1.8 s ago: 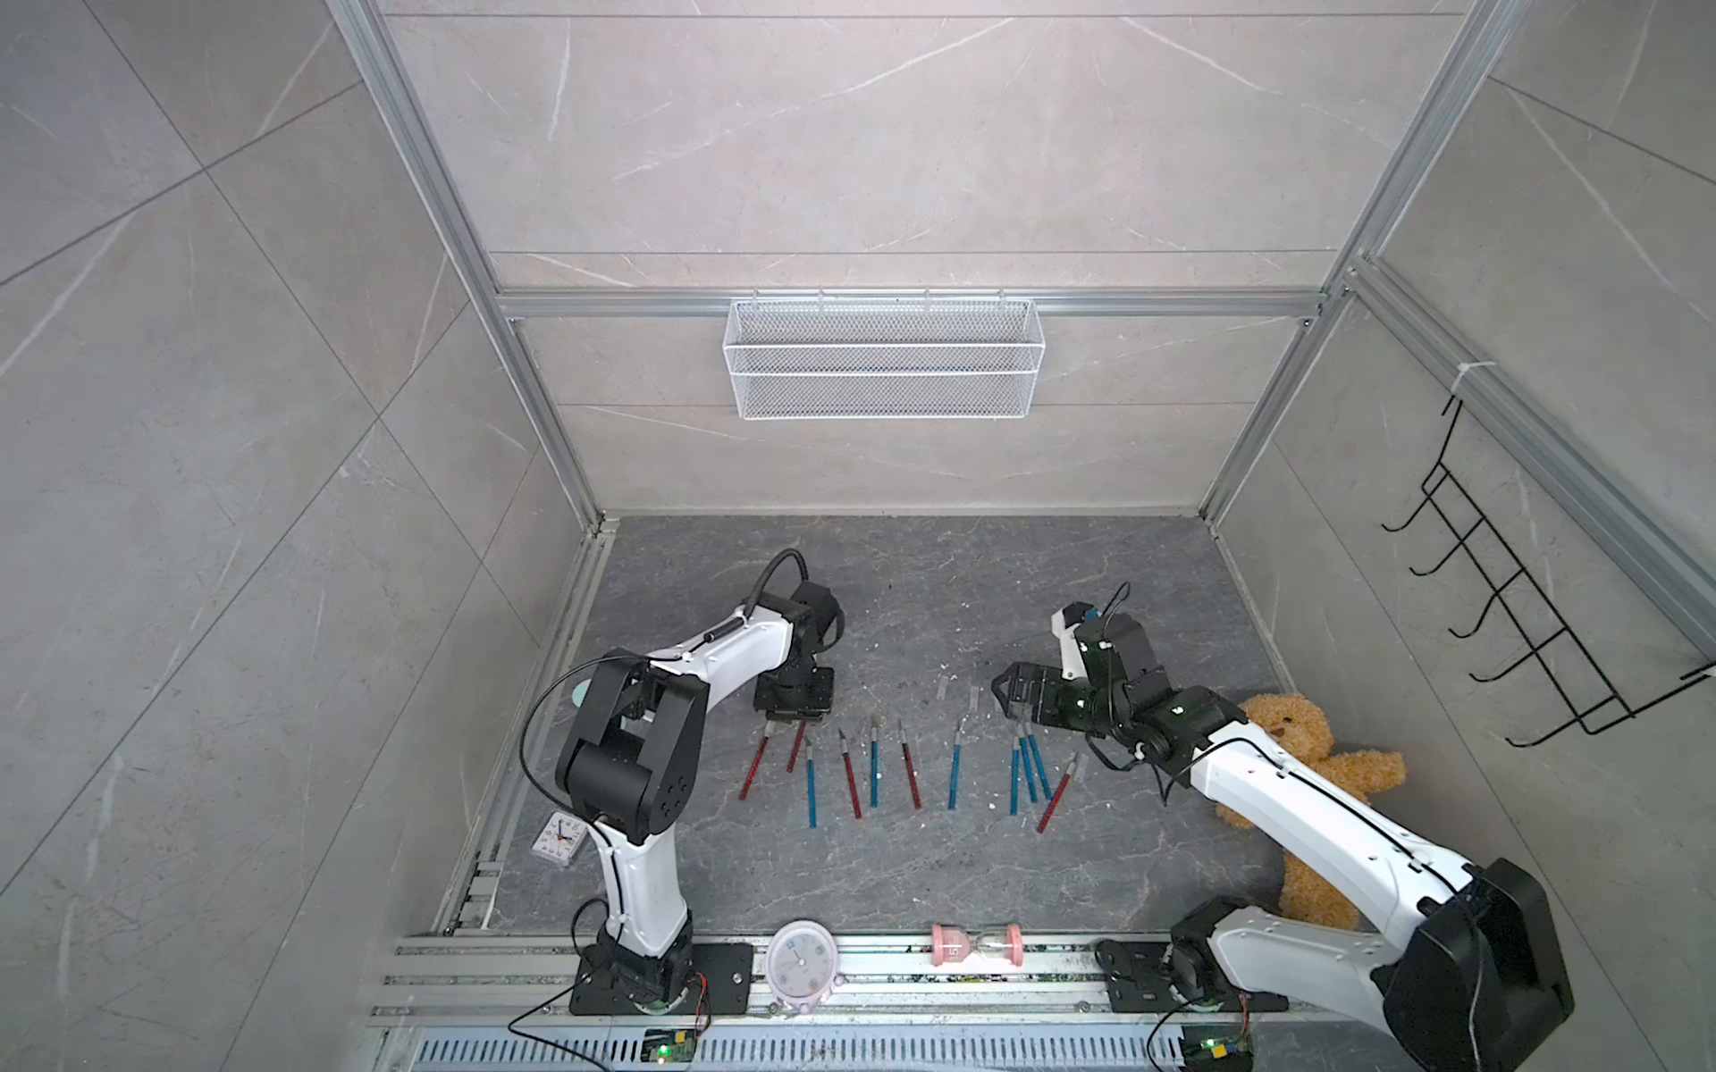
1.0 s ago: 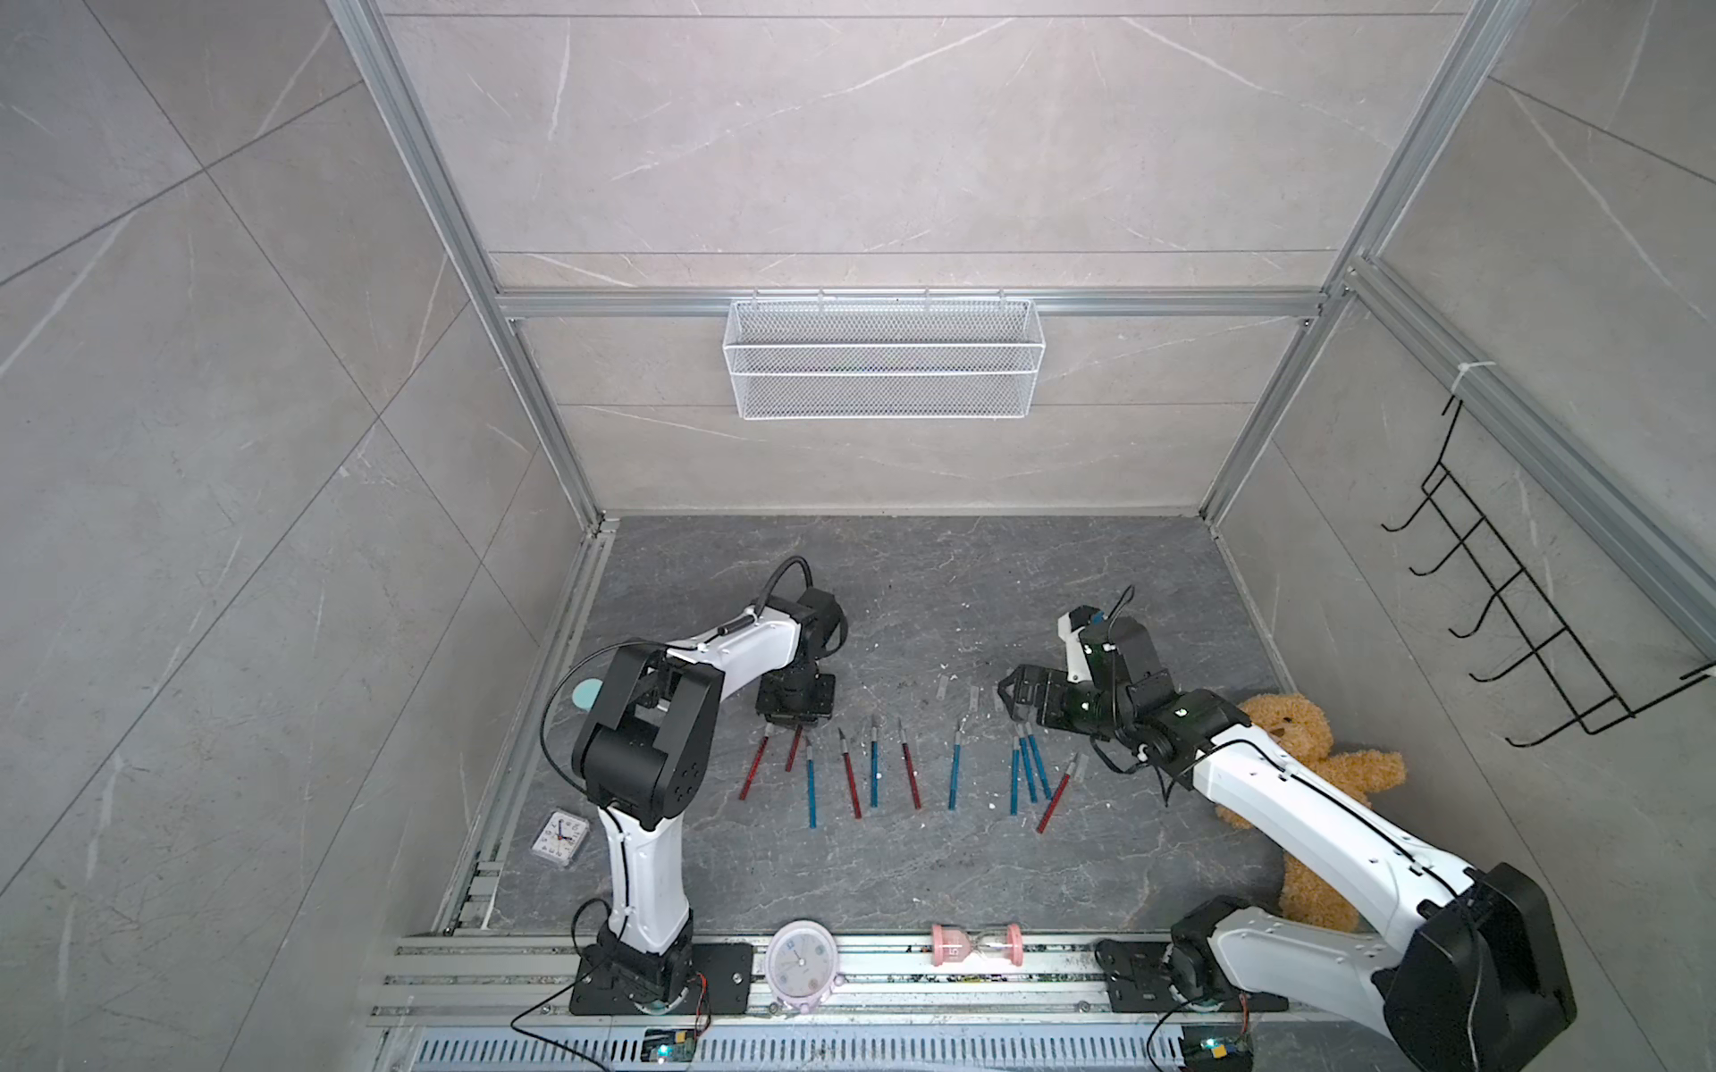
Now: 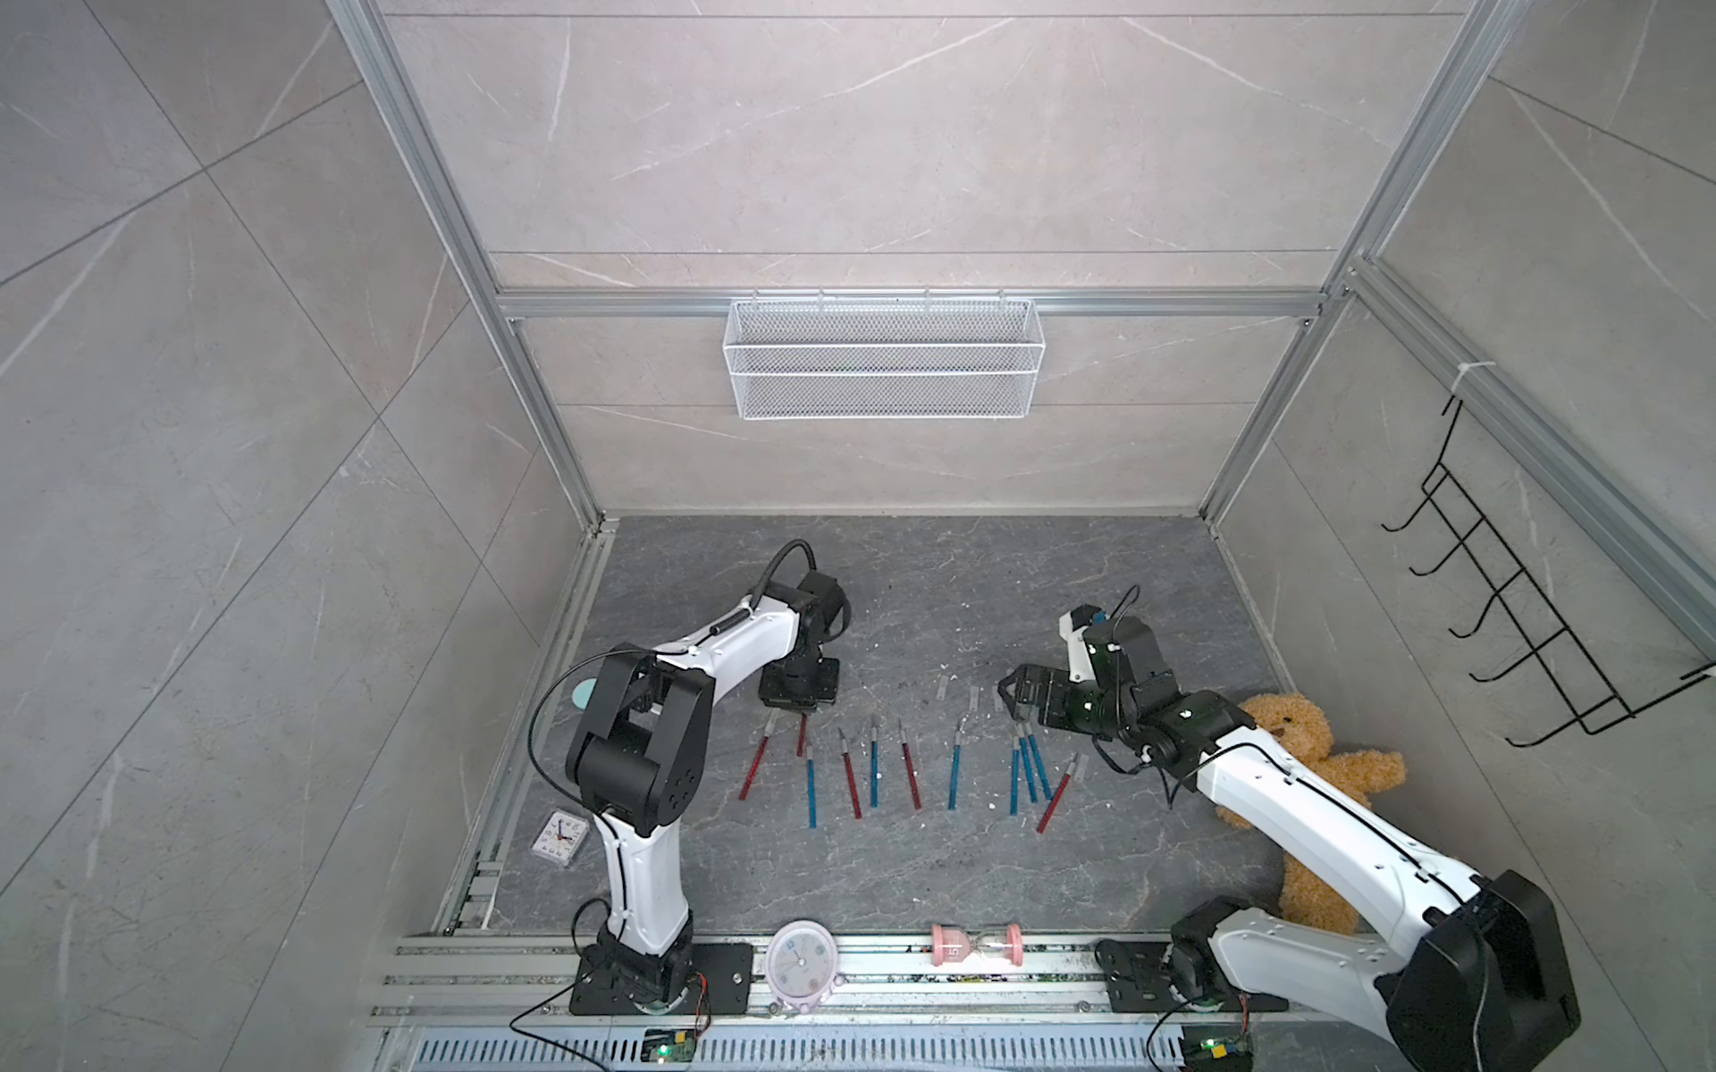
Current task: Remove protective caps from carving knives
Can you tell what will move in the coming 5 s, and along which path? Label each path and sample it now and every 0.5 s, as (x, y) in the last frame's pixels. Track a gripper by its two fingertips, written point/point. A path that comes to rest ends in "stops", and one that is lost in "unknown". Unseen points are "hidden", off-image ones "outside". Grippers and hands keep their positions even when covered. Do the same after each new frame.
red carving knife: (802, 726) (852, 725) (895, 724) (904, 727) (913, 730) (917, 732) (917, 733) (899, 746) (873, 753) (848, 753) (823, 753)
left gripper: (799, 710)/(810, 710) (848, 710)/(860, 710) (889, 711)/(903, 711) (899, 714)/(911, 714) (908, 717)/(919, 717) (912, 718)/(922, 718) (913, 721)/(924, 721) (895, 732)/(907, 732) (867, 738)/(880, 737) (841, 739)/(854, 737) (815, 739)/(828, 737)
right gripper: (998, 689)/(1016, 721) (974, 683)/(995, 712) (952, 677)/(975, 703) (937, 673)/(956, 696) (923, 669)/(938, 689) (918, 671)/(926, 682) (921, 663)/(927, 671) (927, 644)/(933, 652) (926, 643)/(932, 651) (918, 657)/(925, 665) (910, 670)/(918, 678)

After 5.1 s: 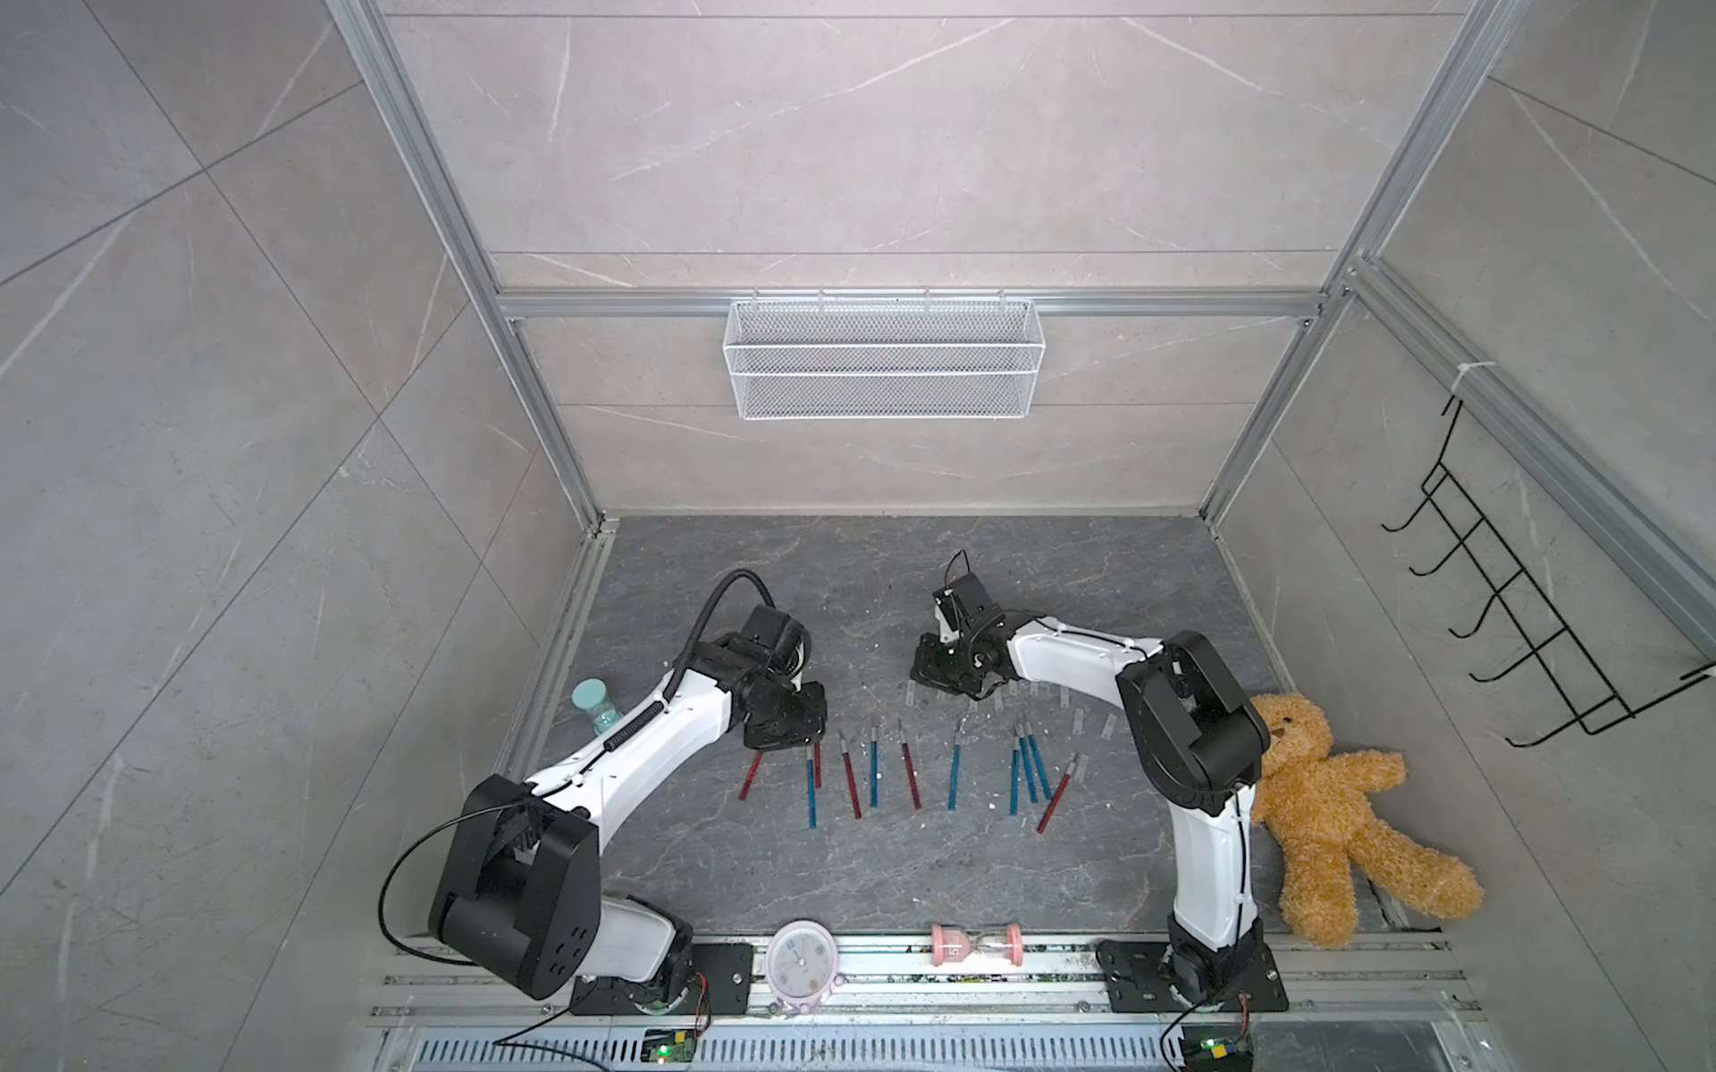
red carving knife: (818, 753) (826, 735) (833, 717) (837, 709) hidden (834, 718) (838, 714) (843, 707) (848, 698) stops
left gripper: (810, 740)/(823, 737) (818, 721)/(831, 718) (825, 702)/(839, 699) (828, 693)/(842, 690) (824, 690)/(840, 687) (812, 692)/(836, 688) (791, 698)/(819, 693) (764, 713)/(795, 708) (746, 741)/(778, 736) (748, 749)/(780, 746) (751, 757)/(776, 754)
right gripper: (909, 673)/(917, 681) (899, 688)/(910, 702) (889, 704)/(904, 723) (857, 710)/(874, 732) (828, 713)/(846, 733) (827, 706)/(846, 725) (838, 689)/(858, 709) (863, 671)/(885, 693) (912, 656)/(937, 681) (943, 668)/(967, 696) (956, 673)/(979, 702)

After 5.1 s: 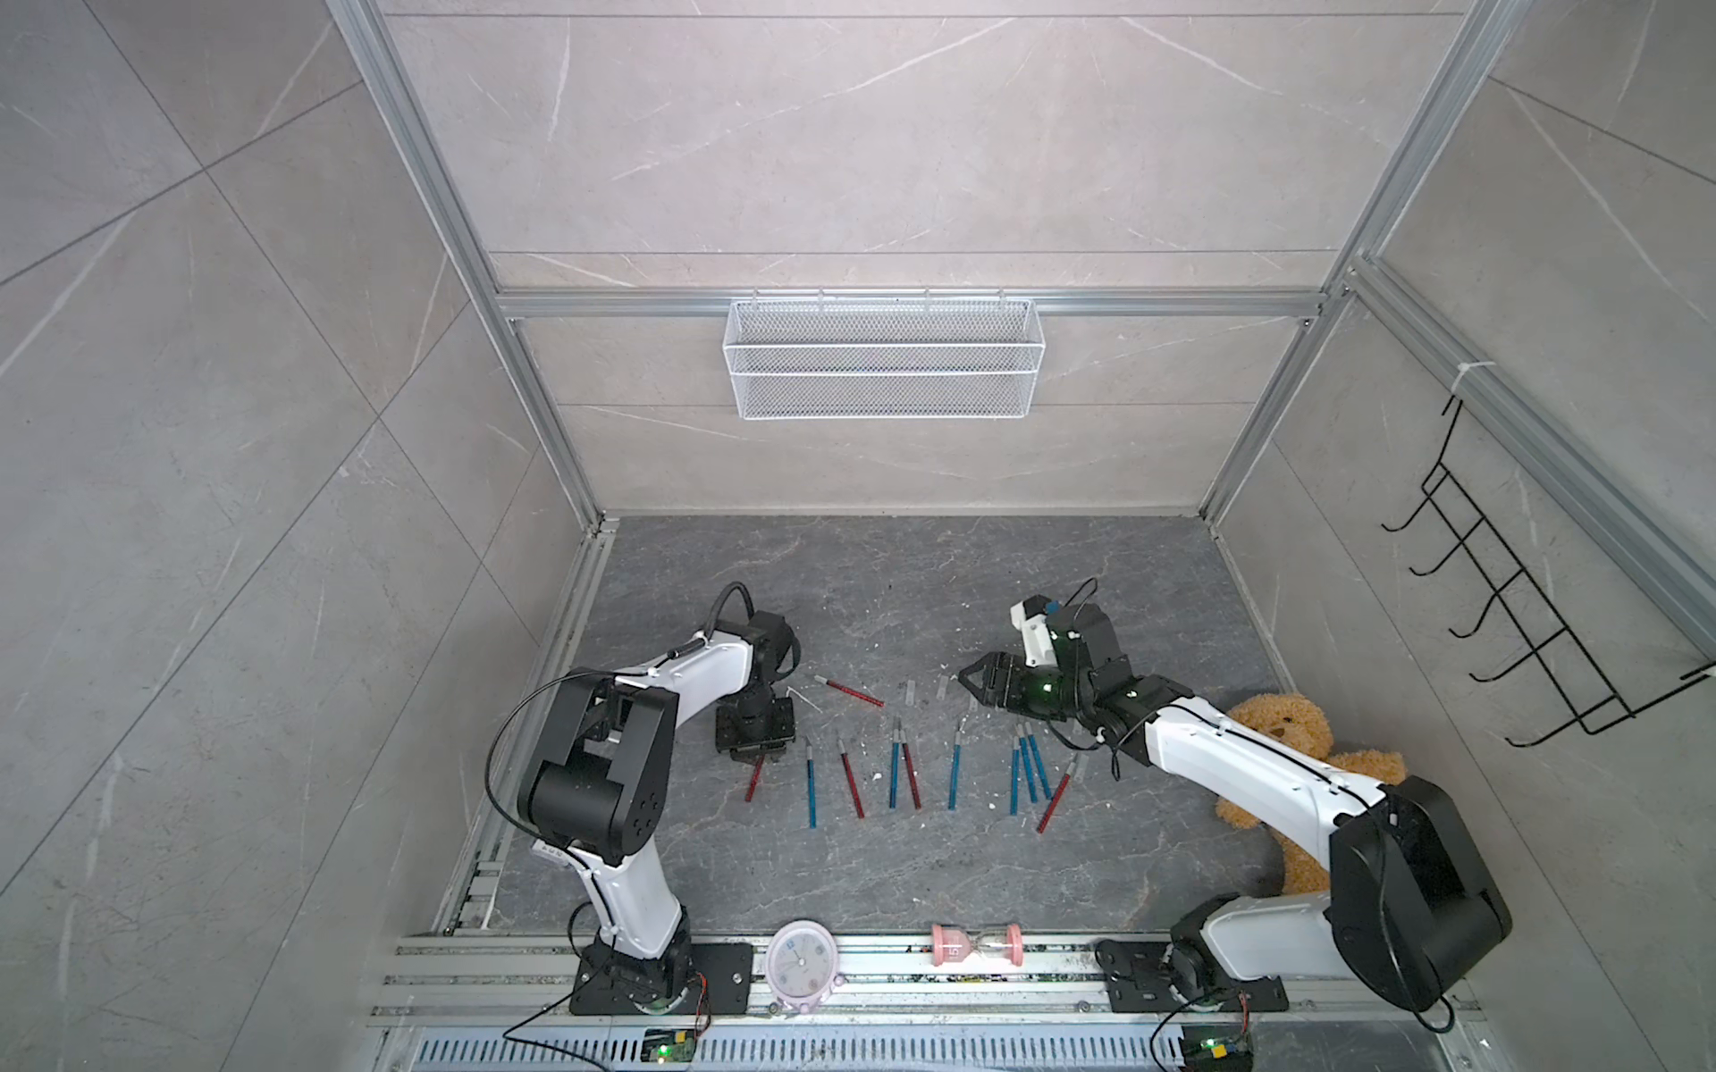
red carving knife: (759, 764) (767, 766) (787, 754) (807, 742) (871, 740) (890, 740) (893, 740) (893, 740) (889, 741) (880, 745) (871, 748)
left gripper: (753, 758)/(775, 756) (761, 758)/(775, 758) (782, 744)/(795, 743) (802, 729)/(815, 727) (866, 726)/(877, 724) (885, 726)/(896, 724) (888, 726)/(898, 724) (888, 726)/(898, 724) (884, 728)/(895, 725) (875, 731)/(887, 729) (866, 735)/(879, 732)
right gripper: (957, 673)/(979, 702) (957, 673)/(981, 702) (950, 672)/(976, 700) (944, 670)/(970, 698) (914, 673)/(941, 697) (896, 667)/(917, 691) (890, 673)/(901, 689) (892, 673)/(901, 685) (904, 676)/(912, 686) (932, 684)/(940, 693) (959, 692)/(967, 701)

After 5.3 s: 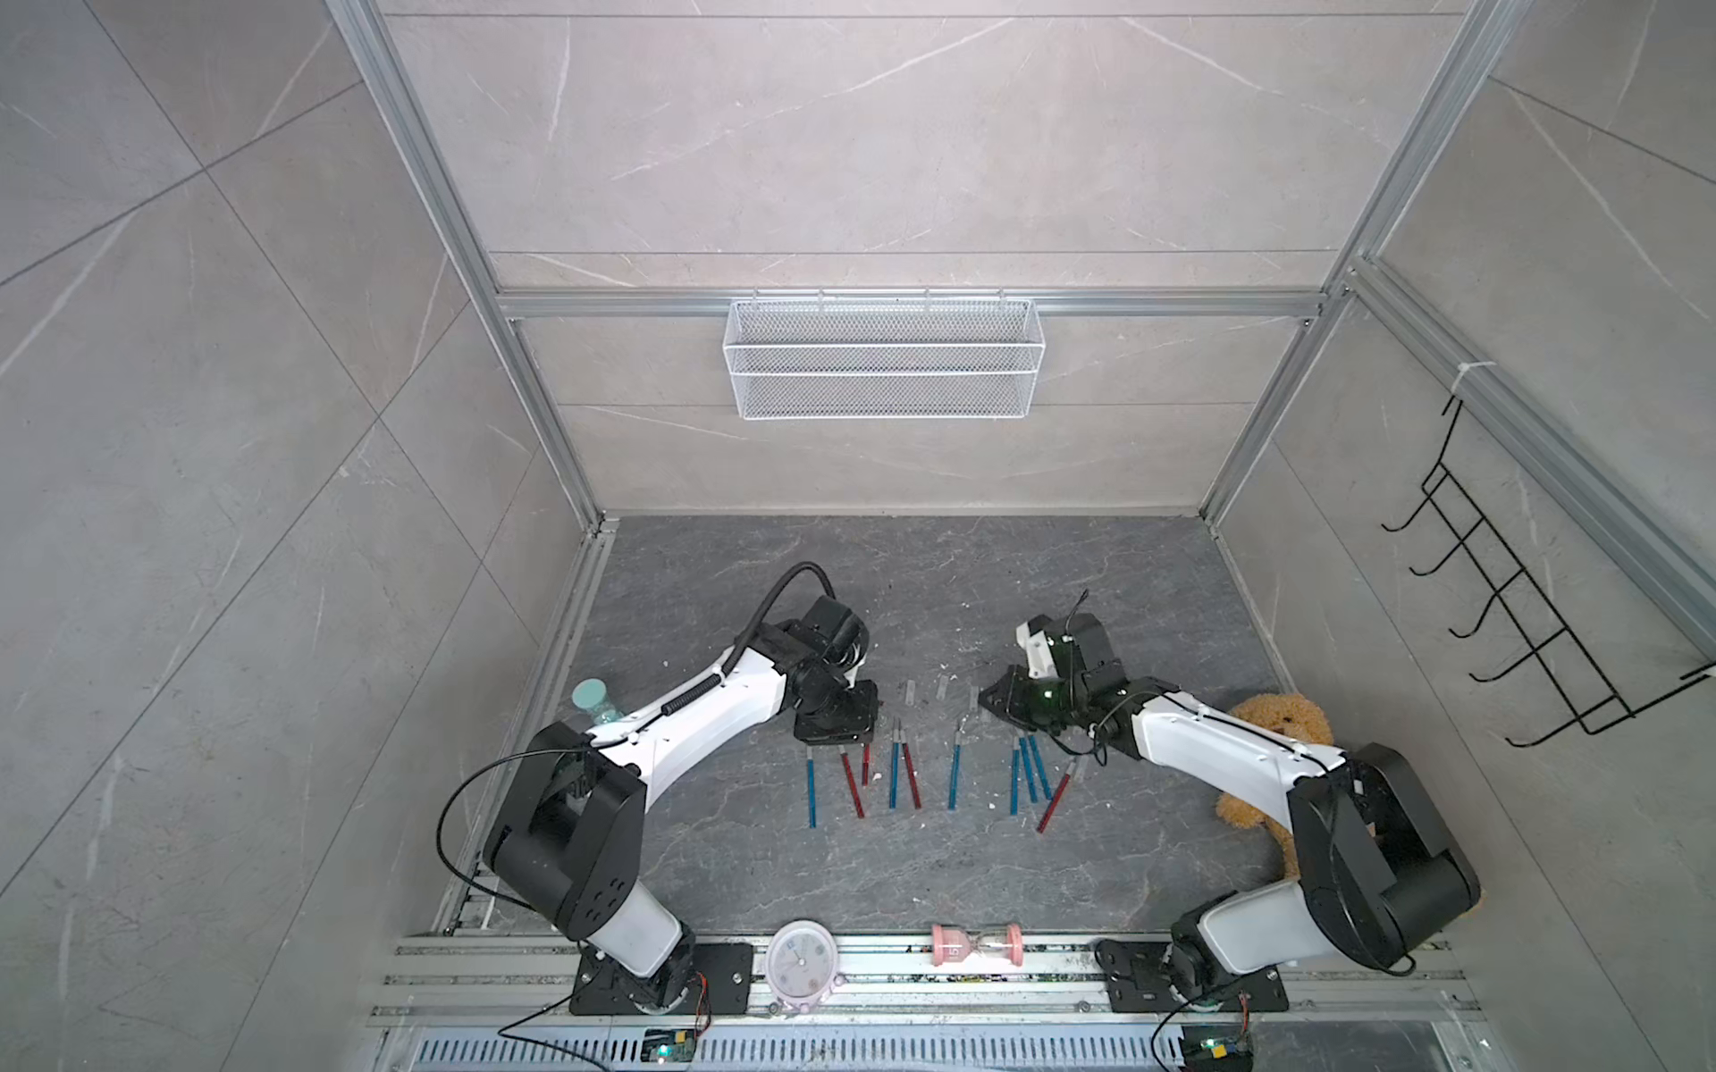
red carving knife: (866, 750) (828, 747) (804, 753) (782, 762) (765, 779) (746, 787) stops
left gripper: (861, 737)/(874, 734) (820, 736)/(833, 734) (796, 743)/(810, 740) (772, 750)/(786, 748) (752, 757)/(768, 754) (731, 758)/(758, 756) (767, 723)/(778, 695) (766, 706)/(762, 661) (739, 715)/(734, 670) (724, 722)/(719, 679) (723, 720)/(719, 676)
right gripper: (976, 697)/(984, 705) (990, 741)/(997, 749) (983, 742)/(993, 754) (967, 732)/(983, 750) (930, 727)/(953, 748) (925, 722)/(949, 746) (975, 687)/(1002, 719) (1054, 654)/(1077, 689) (1095, 641)/(1114, 678) (1110, 636)/(1124, 678) (1115, 643)/(1122, 686)

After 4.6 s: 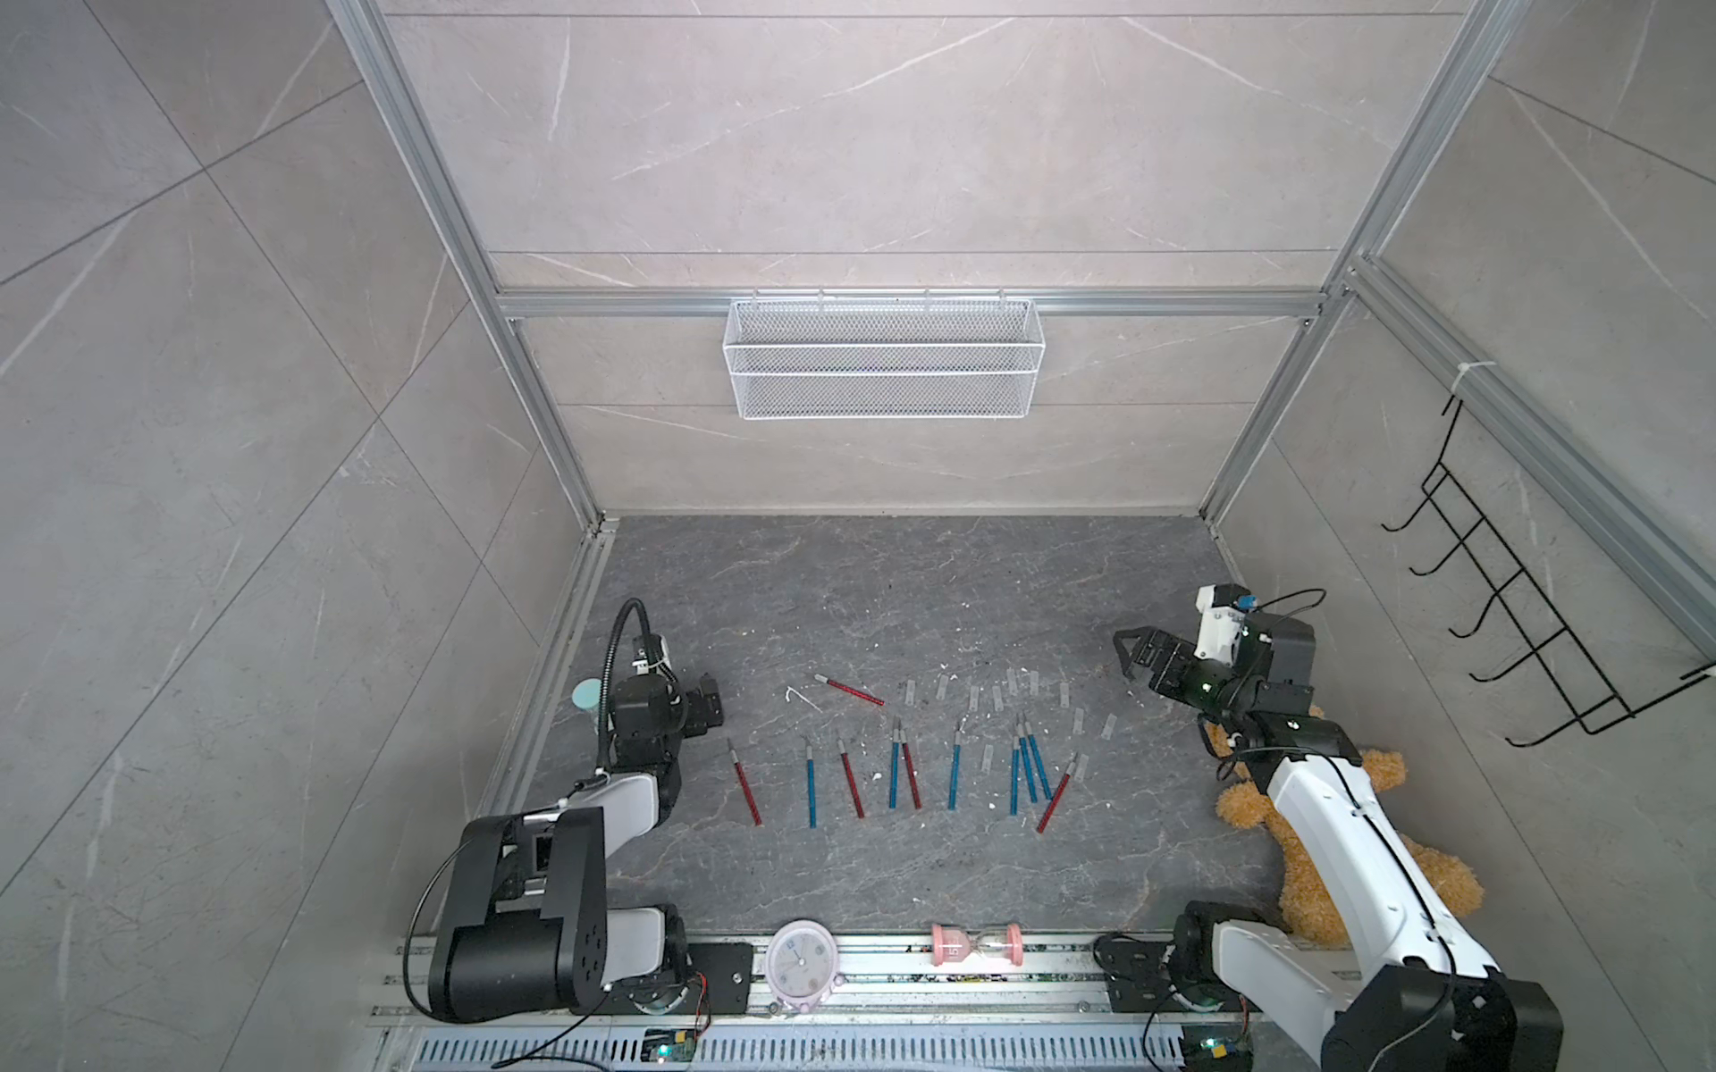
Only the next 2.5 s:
right gripper: (1113, 635)/(1126, 678) (1115, 645)/(1121, 688) (1118, 655)/(1116, 698) (1108, 655)/(1106, 699) (1096, 653)/(1095, 699) (1083, 651)/(1083, 699)

